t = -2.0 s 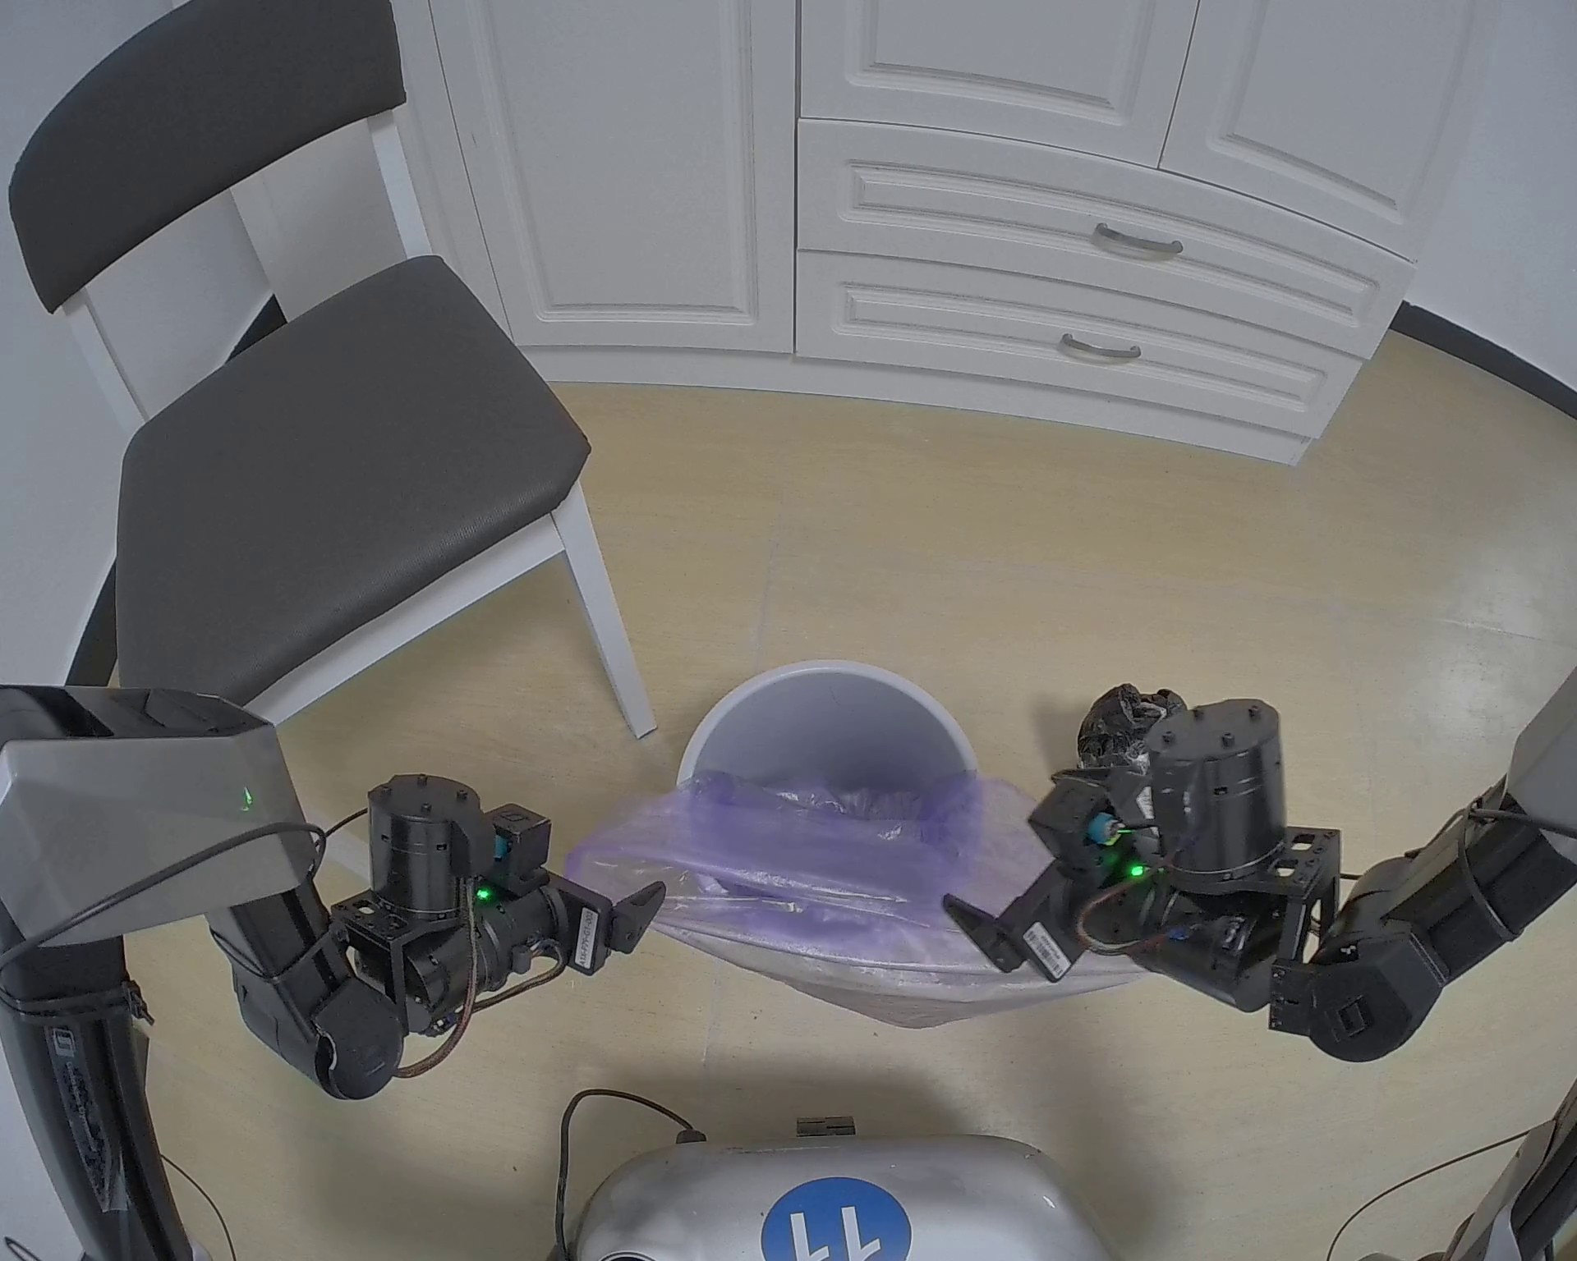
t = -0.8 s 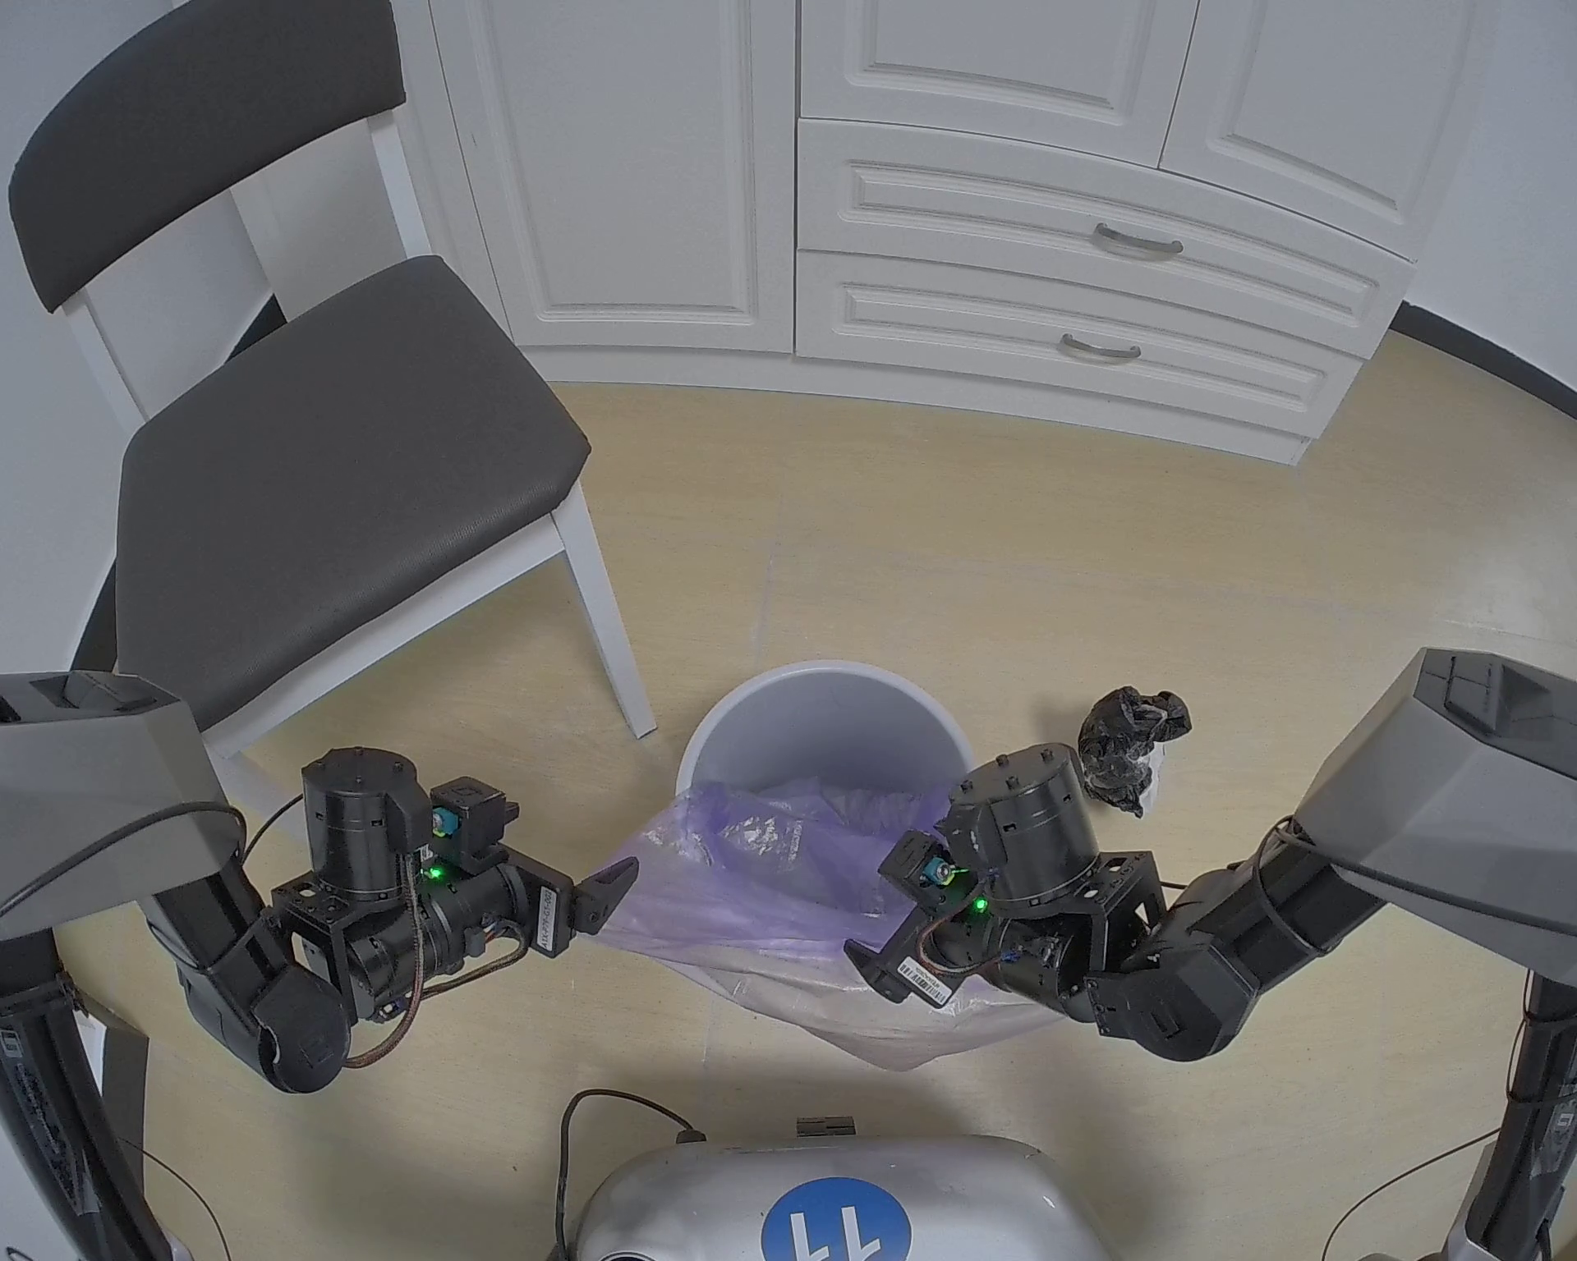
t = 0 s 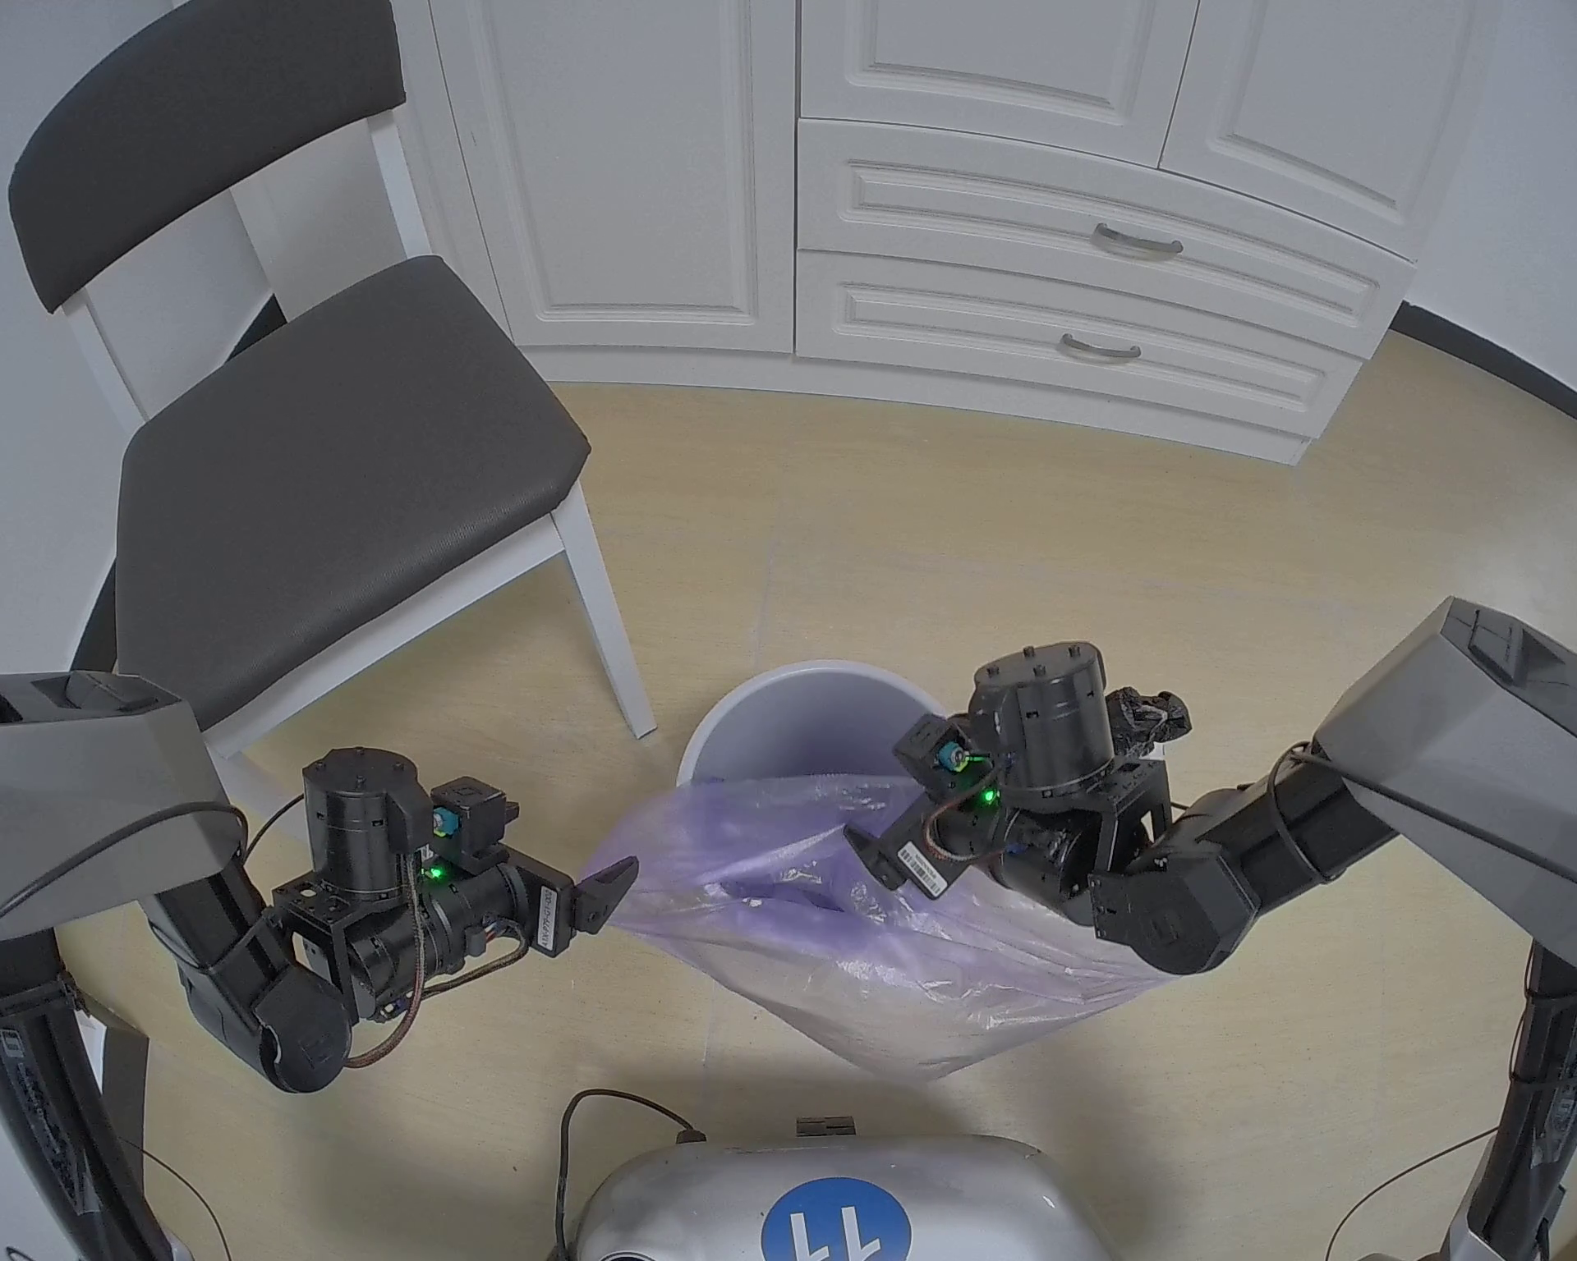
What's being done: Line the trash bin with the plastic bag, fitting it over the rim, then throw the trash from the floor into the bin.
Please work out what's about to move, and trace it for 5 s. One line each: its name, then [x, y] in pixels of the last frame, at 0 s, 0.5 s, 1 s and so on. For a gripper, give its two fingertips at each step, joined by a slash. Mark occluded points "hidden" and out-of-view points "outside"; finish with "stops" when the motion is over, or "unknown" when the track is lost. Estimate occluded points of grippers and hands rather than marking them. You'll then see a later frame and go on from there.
translucent purple plastic bag: [867, 914] [860, 835] [850, 783] [857, 779] stops
robot's left gripper: [514, 813]/[628, 864] [514, 804]/[629, 853] [515, 783]/[631, 830] [518, 778]/[634, 825] [518, 774]/[634, 820] [519, 777]/[635, 824] [518, 779]/[634, 826] [517, 777]/[634, 824] [516, 775]/[633, 822] [520, 773]/[636, 819] [517, 754]/[635, 788]
robot's right gripper: [857, 826]/[952, 726] [852, 691]/[956, 611] [860, 609]/[967, 560] [895, 638]/[999, 607] [900, 618]/[1006, 585] [926, 628]/[1034, 583] [907, 654]/[1022, 594] [923, 770]/[1022, 671] [944, 760]/[999, 705] [994, 697]/[1000, 693] [1018, 689]/[1023, 687]

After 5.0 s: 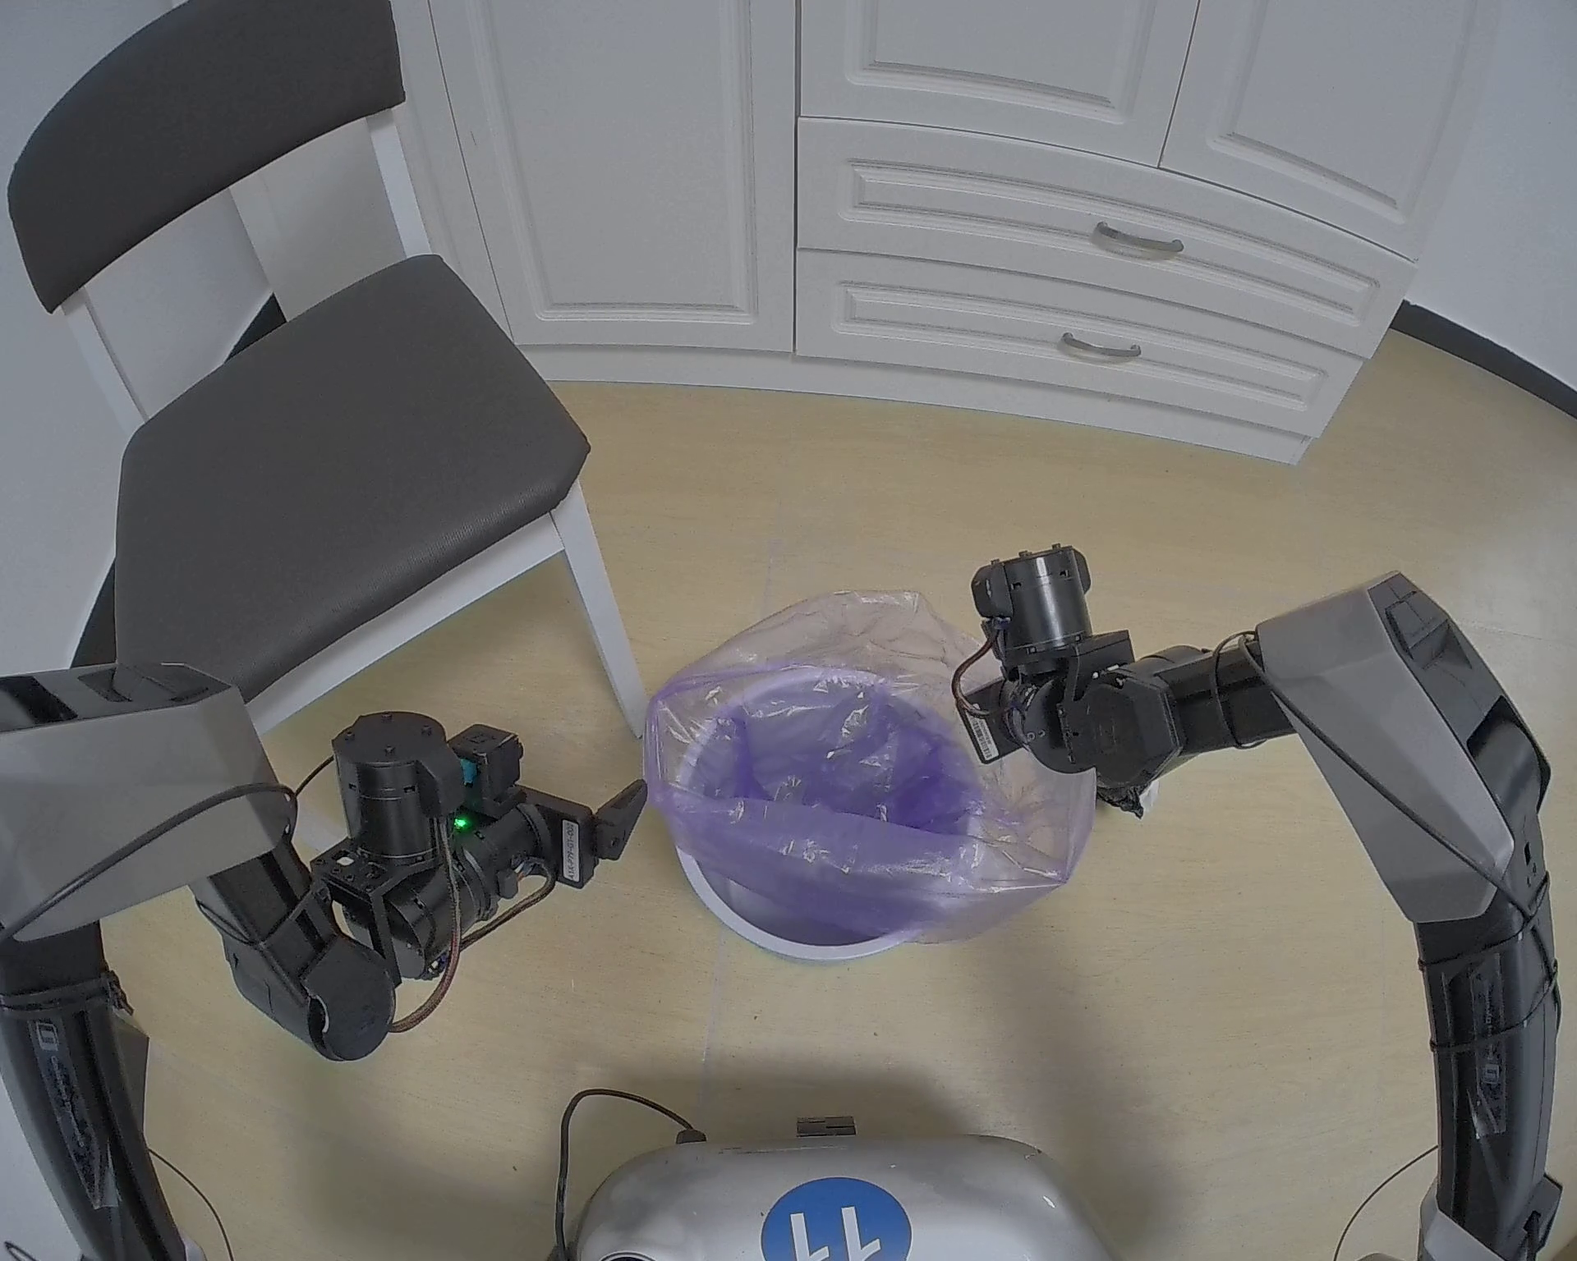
translucent purple plastic bag: [862, 776] [861, 783] [858, 780] [859, 781] [857, 795] [856, 805] stops
robot's left gripper: [517, 754]/[635, 788] [515, 752]/[633, 782] [564, 734]/[680, 760] [531, 694]/[639, 700] [537, 707]/[640, 700] [538, 750]/[643, 752] [514, 771]/[625, 789] [492, 762]/[606, 782] [476, 741]/[593, 761] [449, 712]/[568, 732] [439, 695]/[558, 713]
robot's right gripper: [1018, 689]/[1023, 687] [1014, 711]/[1019, 708] [1007, 711]/[1013, 709] [1015, 707]/[1021, 704] [1025, 701]/[1030, 699] [1037, 707]/[1042, 705] [1065, 719]/[1070, 717] [998, 726]/[1105, 687] [936, 780]/[1047, 702] [869, 916]/[960, 807] [820, 921]/[907, 822]

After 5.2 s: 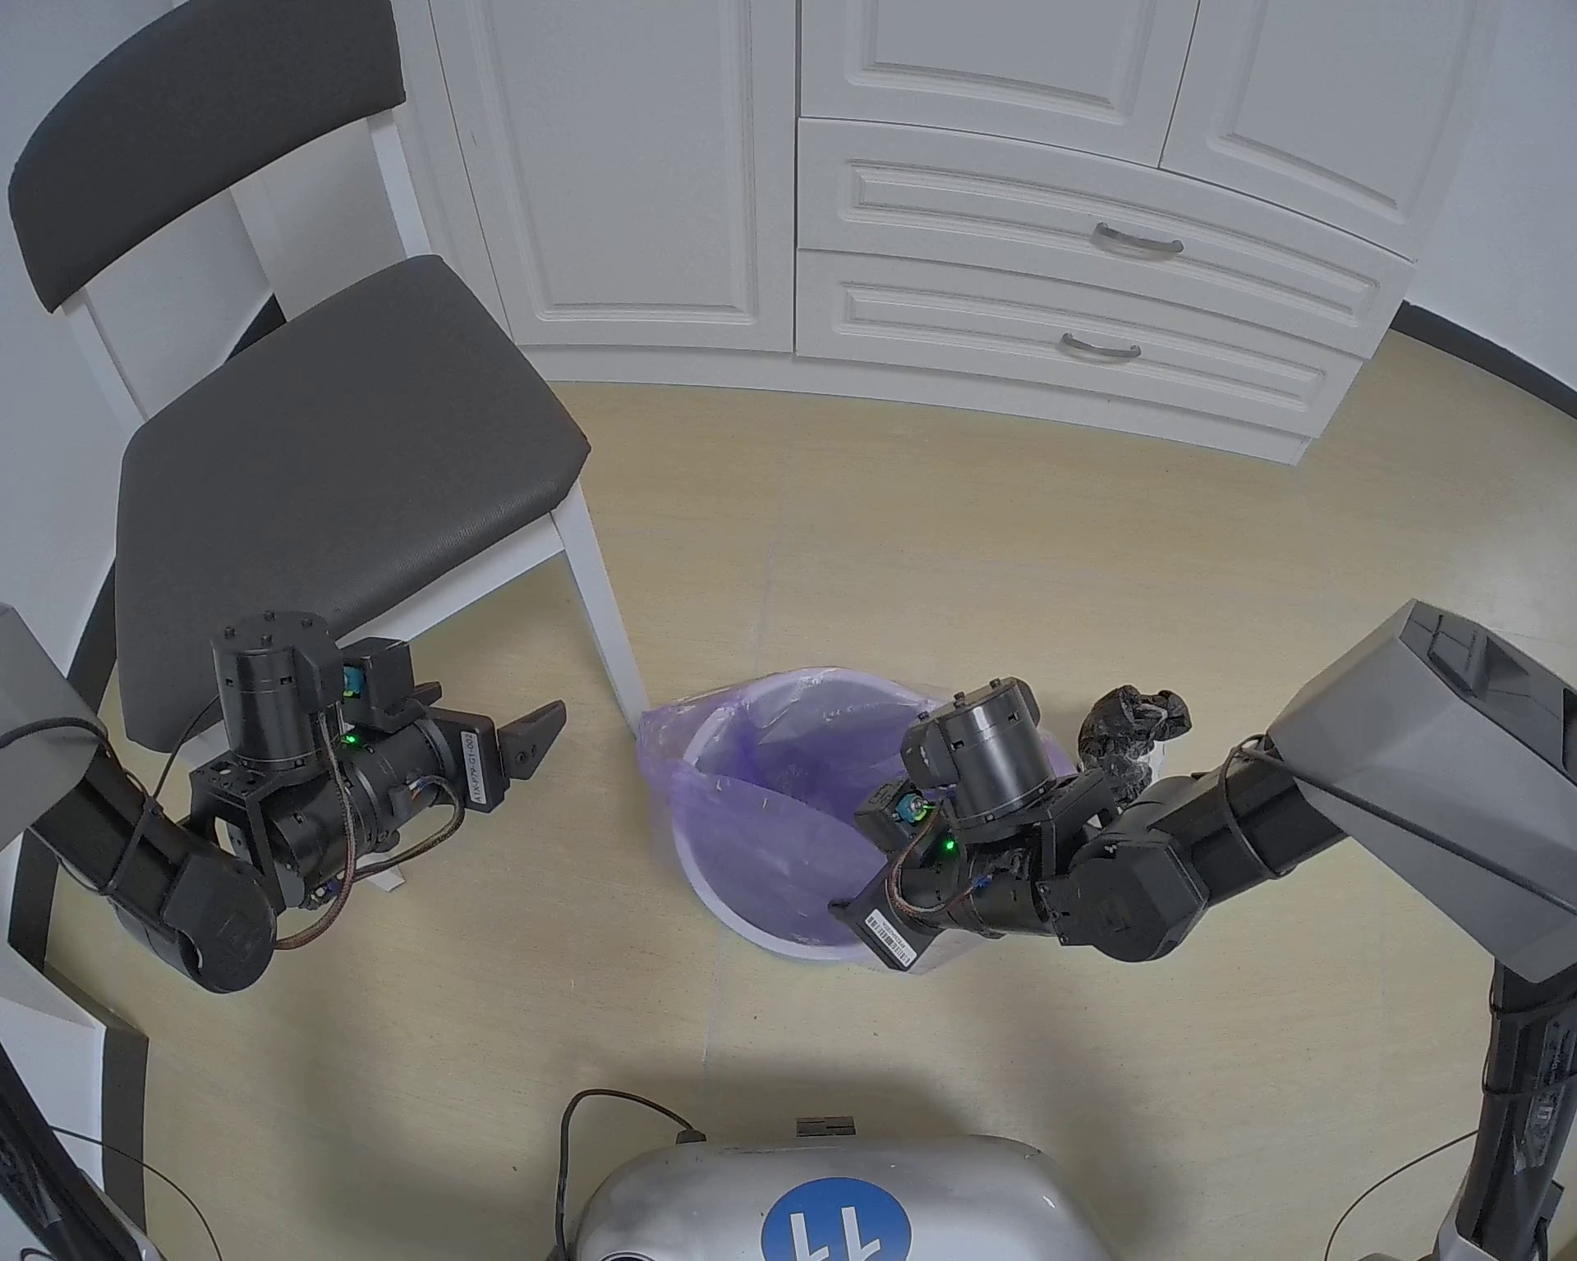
translucent purple plastic bag: [860, 810] [853, 820] [848, 845] [844, 852] stops
robot's left gripper: [437, 694]/[555, 711] [438, 697]/[556, 715] [440, 703]/[558, 721] [442, 704]/[560, 722] [442, 705]/[560, 723] [441, 705]/[559, 723] [432, 696]/[551, 714] [420, 680]/[540, 697] [419, 685]/[538, 703] [437, 709]/[555, 729] [465, 736]/[583, 760]
robot's right gripper: [838, 905]/[888, 849] [847, 940]/[851, 934] [813, 1020]/[817, 1014] [794, 1049]/[797, 1044] [790, 1060]/[794, 1055] [764, 1118]/[836, 1007] [809, 983]/[943, 899] [940, 896]/[1070, 849] [1013, 925]/[1128, 887] [997, 928]/[1100, 902] [992, 954]/[1093, 924]

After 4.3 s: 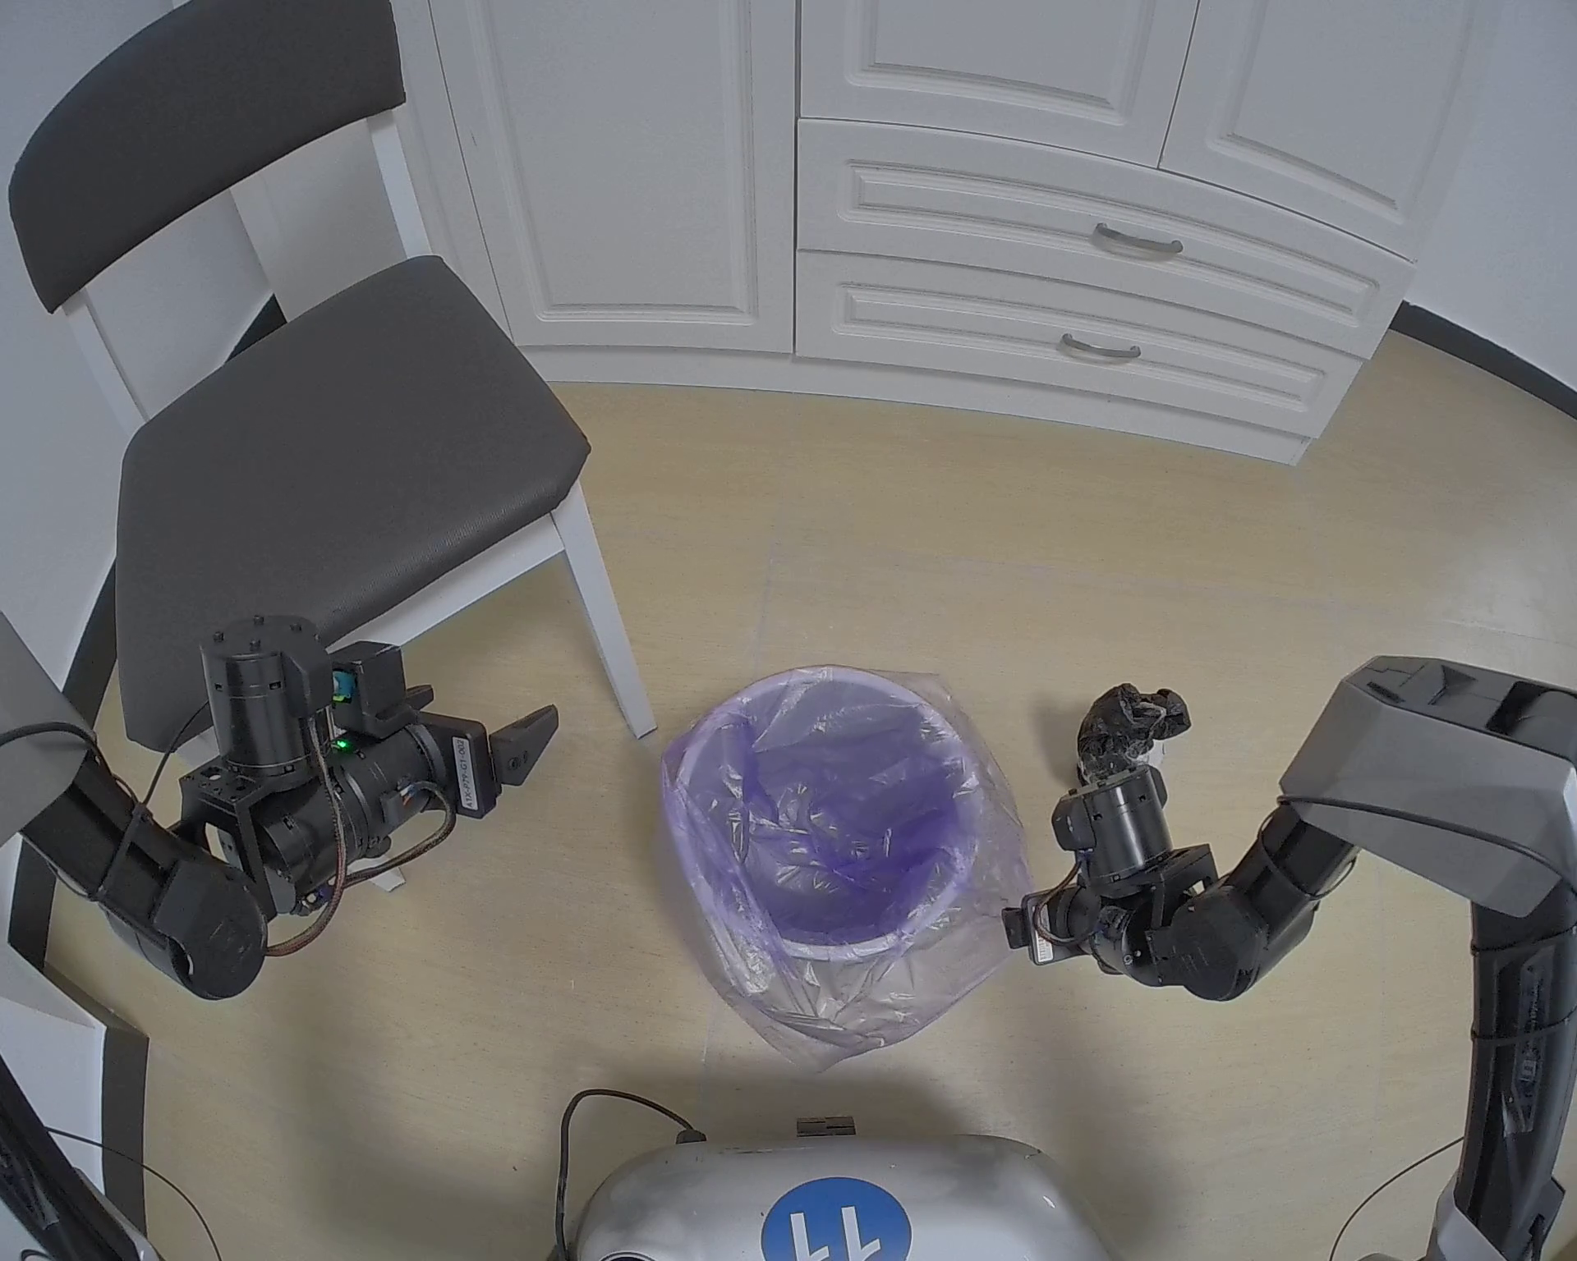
robot's left gripper: [428, 697]/[546, 716] [455, 727]/[573, 749] [512, 768]/[634, 800] [612, 771]/[741, 815] [654, 791]/[775, 840] [632, 820]/[749, 874] [561, 822]/[684, 872] [529, 863]/[653, 902] [549, 864]/[671, 878] [543, 872]/[659, 869] [531, 904]/[647, 918]
robot's right gripper: [1014, 914]/[1122, 886] [977, 941]/[1077, 914] [1042, 966]/[1147, 929] [1106, 931]/[1212, 876] [1138, 907]/[1244, 849] [1143, 904]/[1248, 846] [1143, 906]/[1248, 847] [1140, 909]/[1245, 849] [1138, 909]/[1243, 849] [1136, 907]/[1241, 848] [1109, 856]/[1218, 820]

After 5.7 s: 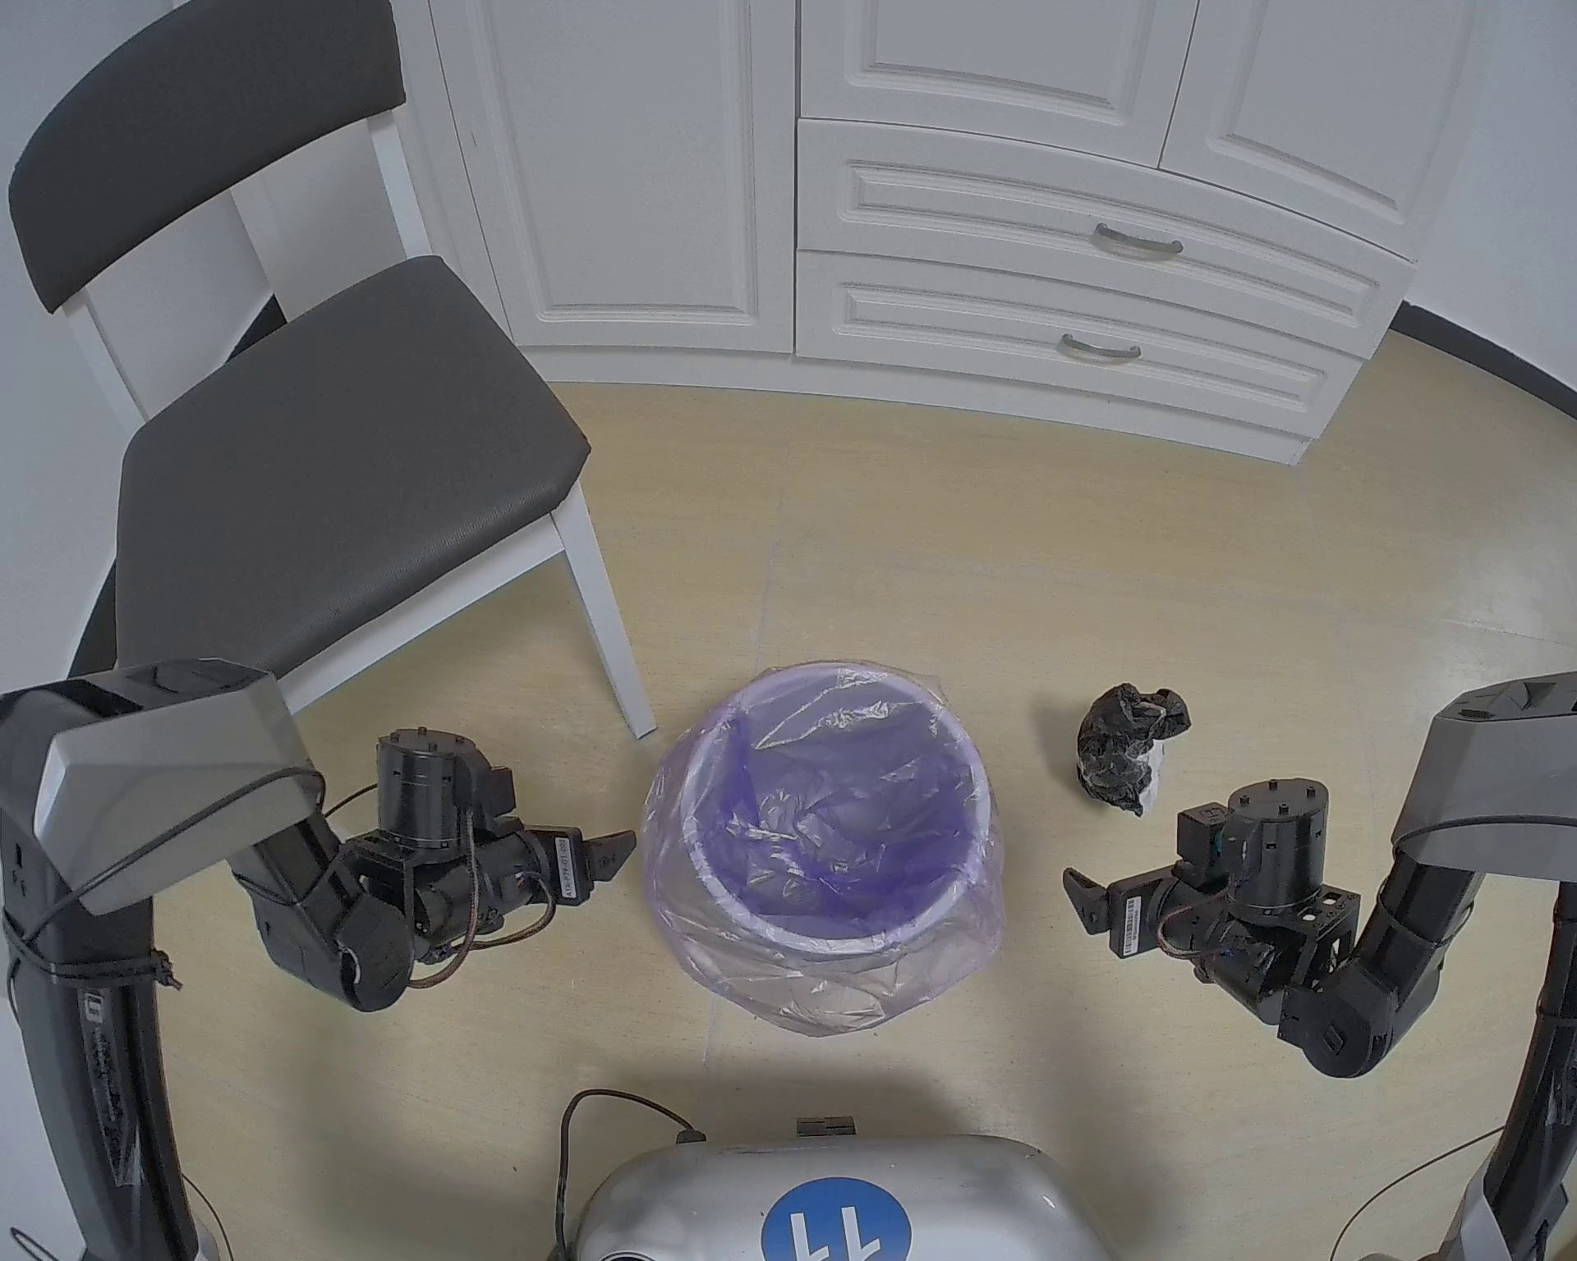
robot's left gripper: [523, 834]/[626, 839] [564, 845]/[663, 849] [576, 858]/[674, 860] [576, 863]/[673, 862] [572, 864]/[670, 863] [572, 868]/[670, 867] [550, 865]/[649, 867] [571, 859]/[673, 876] [611, 859]/[710, 879] [602, 864]/[698, 882] [540, 834]/[636, 847]
robot's right gripper: [1074, 874]/[1182, 844] [1074, 874]/[1182, 844] [1041, 884]/[1149, 858] [997, 885]/[1103, 869] [974, 869]/[1072, 873] [965, 911]/[1061, 911] [986, 913]/[1088, 902] [1017, 871]/[1123, 851] [1034, 847]/[1140, 831] stops

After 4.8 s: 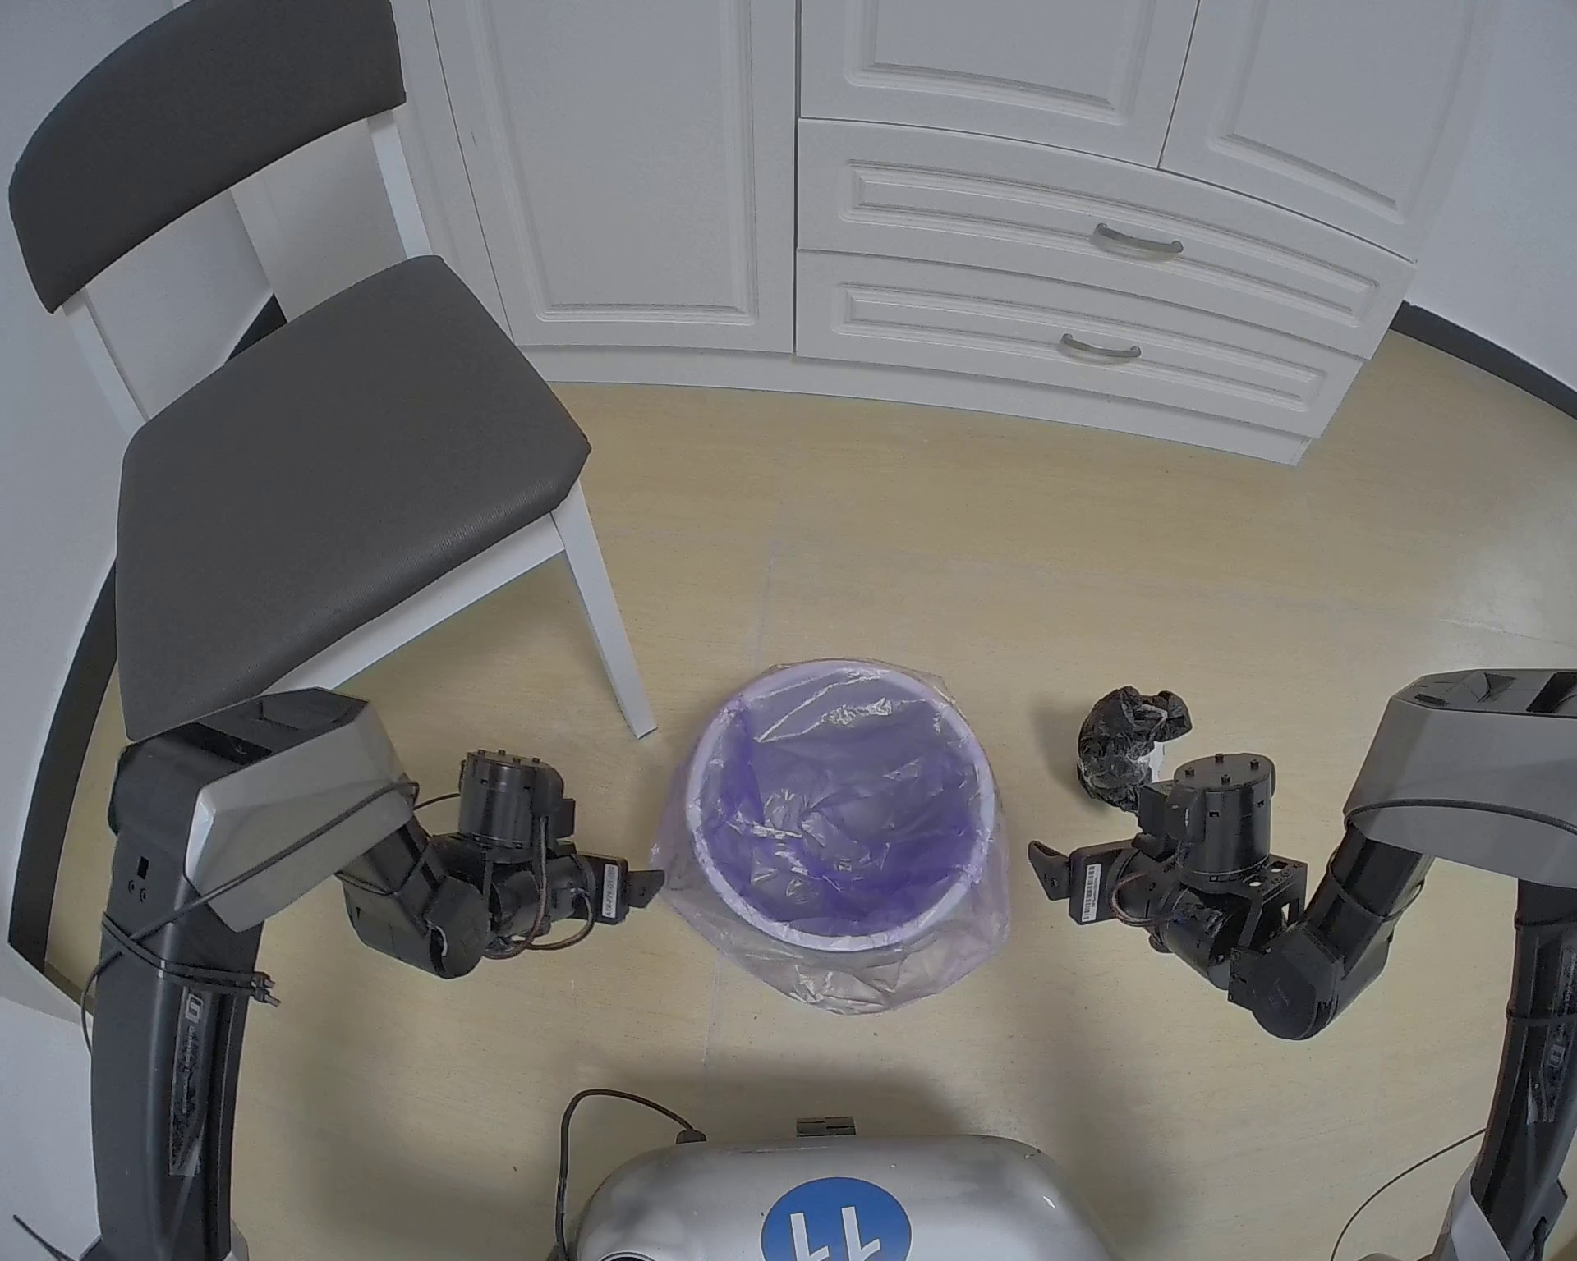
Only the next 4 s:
robot's left gripper: [559, 861]/[656, 877] [547, 828]/[645, 843] [531, 805]/[629, 819] [563, 815]/[658, 831] [619, 792]/[712, 808] [602, 815]/[696, 824] [565, 809]/[665, 815] [533, 812]/[639, 817] [503, 803]/[613, 809]
robot's right gripper: [1040, 846]/[1146, 829] [1044, 844]/[1150, 827] [1049, 836]/[1155, 820] [1048, 837]/[1154, 821] [1053, 833]/[1159, 818] [1050, 834]/[1155, 820] [1026, 823]/[1129, 819] [966, 861]/[1067, 862] [960, 922]/[1062, 908]

